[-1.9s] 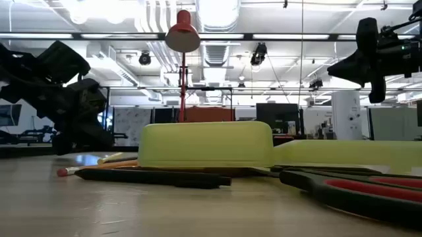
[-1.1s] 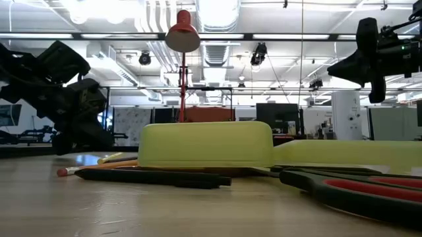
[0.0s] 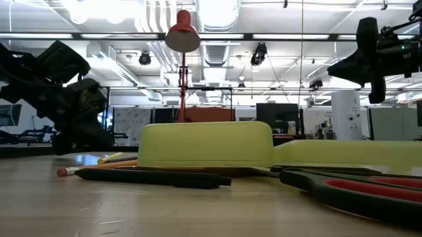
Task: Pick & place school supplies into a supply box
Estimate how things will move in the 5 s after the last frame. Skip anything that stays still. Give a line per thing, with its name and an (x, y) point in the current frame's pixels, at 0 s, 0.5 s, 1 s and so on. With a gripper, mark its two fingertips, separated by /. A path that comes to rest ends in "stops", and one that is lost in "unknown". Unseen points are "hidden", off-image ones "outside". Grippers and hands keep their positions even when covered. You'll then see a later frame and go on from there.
robot's left gripper: (110, 146)/(110, 146) (110, 146)/(110, 146) (112, 144)/(112, 144) (118, 142)/(118, 142) (147, 76)/(147, 75) (132, 89)/(132, 88) (106, 107)/(106, 106) (82, 104)/(82, 103) (108, 94)/(108, 93) (118, 114)/(119, 114) (172, 94)/(172, 94)
robot's right gripper: (327, 71)/(327, 73) (328, 72)/(328, 74) (327, 72)/(328, 74) (315, 62)/(315, 65) (296, 66)/(297, 68) (302, 97)/(304, 99) (296, 106)/(299, 108) (293, 103)/(295, 104) (285, 110)/(287, 111) (302, 110)/(303, 111) (285, 70)/(287, 74)

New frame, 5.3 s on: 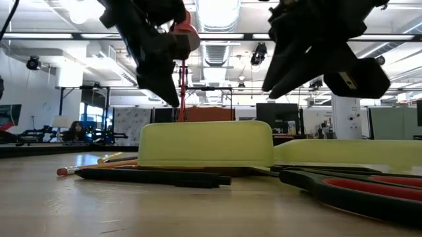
translucent yellow-green supply box: (270, 146) (270, 146) (270, 146) (272, 146) (280, 145) (280, 117) (274, 99) (267, 97) (259, 92) (261, 88) (274, 86)
black and red scissors: (356, 190) (356, 190) (356, 190) (356, 189) (357, 189) (357, 189) (357, 189) (357, 189) (361, 189) (366, 191) (366, 192)
slim black pen: (313, 168) (313, 168) (313, 168) (312, 168) (309, 167) (302, 166) (302, 166) (302, 166) (317, 167) (351, 168) (380, 168)
thick black pen: (326, 171) (326, 171) (326, 171) (326, 171) (326, 171) (326, 171) (326, 171) (326, 171) (330, 171) (348, 171) (378, 172)
robot's left gripper: (177, 107)/(177, 107) (186, 121)/(186, 121) (202, 138)/(202, 138) (204, 159)/(204, 159) (194, 161)/(194, 161) (193, 162)/(193, 162) (193, 162)/(193, 162) (195, 160)/(195, 160) (197, 155)/(196, 155) (209, 134)/(209, 133) (204, 138)/(204, 138)
robot's right gripper: (268, 92)/(271, 96) (232, 108)/(238, 112) (234, 120)/(241, 124) (262, 140)/(269, 142) (268, 145)/(275, 147) (267, 79)/(272, 81) (262, 47)/(266, 49) (257, 41)/(261, 43) (249, 33)/(252, 34) (243, 41)/(246, 43) (240, 42)/(243, 44)

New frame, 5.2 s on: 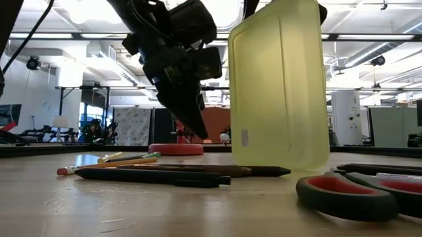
translucent yellow-green supply box: (279, 86) (283, 86) (288, 86) (289, 86) (289, 86) (288, 86) (286, 86) (289, 83) (296, 96) (278, 122) (283, 132)
robot's left gripper: (204, 138)/(204, 138) (204, 138)/(204, 138) (202, 139)/(202, 139) (193, 122)/(193, 122) (167, 103)/(167, 103) (148, 94)/(149, 94) (149, 94)/(150, 93) (149, 94)/(149, 94) (148, 95)/(148, 95) (139, 98)/(139, 97) (137, 98)/(137, 98)
robot's right gripper: (242, 41)/(245, 42) (254, 32)/(260, 35) (268, 15)/(285, 25) (274, 13)/(290, 27) (273, 8)/(285, 31) outside/(285, 23) (279, 7)/(282, 16) (272, 15)/(272, 15) (289, 66)/(289, 66) (259, 103)/(259, 103) (254, 103)/(263, 107)

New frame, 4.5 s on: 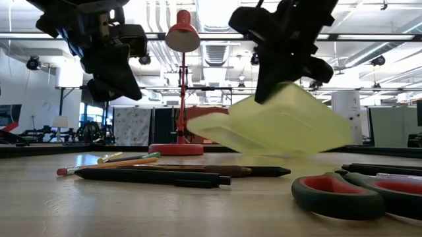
translucent yellow-green supply box: (276, 122) (284, 133) (288, 139) stops
slim black pen: (397, 169) (397, 169) (397, 169) (397, 169) (397, 168) (398, 167) (399, 168) (400, 168) (400, 168) (400, 168) (407, 168)
thick black pen: (392, 172) (392, 172) (392, 172) (392, 172) (392, 172) (392, 172) (392, 172) (392, 172) (392, 172) (392, 172) (402, 172)
robot's left gripper: (139, 98)/(139, 98) (137, 98)/(137, 98) (137, 99)/(137, 98) (137, 99)/(137, 98) (135, 97)/(135, 96) (128, 95)/(128, 94) stops
robot's right gripper: (258, 102)/(258, 102) (254, 103)/(264, 108) (255, 51)/(269, 67) (366, 62)/(380, 77) outside outside outside (377, 117)/(361, 117) (400, 129)/(352, 125) (393, 180)/(339, 168) (383, 214)/(322, 198)

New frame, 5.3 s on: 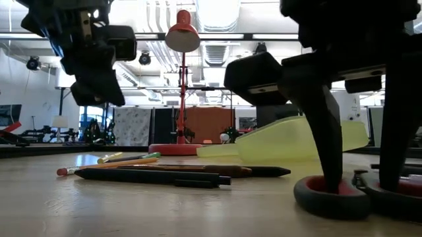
translucent yellow-green supply box: (288, 139) (288, 139) (288, 139) (288, 139) (288, 139) (288, 139) (289, 142) (290, 147) stops
black and red scissors: (366, 192) (355, 170) (325, 107) (304, 65) (302, 94) (300, 122) (298, 140) hidden hidden hidden hidden
yellow pen: (110, 158) (110, 158) (110, 158) (110, 158) (110, 158) (110, 158) (110, 158) (110, 158) (110, 158) (110, 158) (128, 143)
robot's left gripper: (121, 105)/(121, 104) (120, 107)/(120, 106) (123, 104)/(123, 103) (123, 104)/(123, 104) (109, 101)/(109, 100) (107, 100)/(107, 100) (110, 101)/(110, 100) (108, 127)/(109, 127) (105, 139)/(109, 137) (109, 148)/(122, 144) (110, 170)/(120, 172)
robot's right gripper: (369, 210)/(341, 205) (340, 184)/(321, 180) (319, 107)/(305, 107) (289, 47)/(283, 48) (256, 75)/(256, 76) (275, 128)/(272, 127) (283, 140)/(278, 138) (270, 89)/(272, 89) (308, 90)/(317, 89) (322, 84)/(337, 84) (321, 82)/(336, 83)

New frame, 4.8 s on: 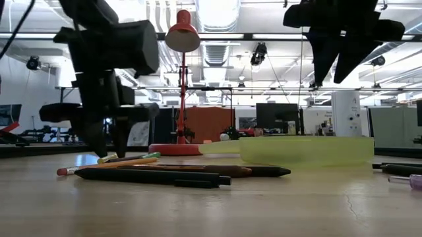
yellow pen: (110, 158) (156, 121) (201, 83) hidden hidden hidden hidden hidden hidden hidden hidden
slim black pen: (417, 168) (417, 168) (417, 168) (417, 168) (417, 168) (417, 168) (415, 166) (414, 166) (367, 72) (336, 139) hidden
robot's left gripper: (106, 164)/(120, 164) (108, 177)/(109, 177) (190, 93)/(190, 93) (283, 107)/(284, 107) (267, 118)/(277, 117) (222, 64)/(230, 58) (165, 65)/(172, 52) (131, 106)/(141, 96) (130, 109)/(139, 99) (129, 109)/(139, 100) (124, 131)/(137, 124)
robot's right gripper: (319, 82)/(335, 83) (332, 75)/(346, 75) (329, 40)/(342, 44) (338, 30)/(348, 34) outside outside outside outside (358, 78)/(359, 79) (317, 104)/(315, 105) (315, 68)/(319, 71)

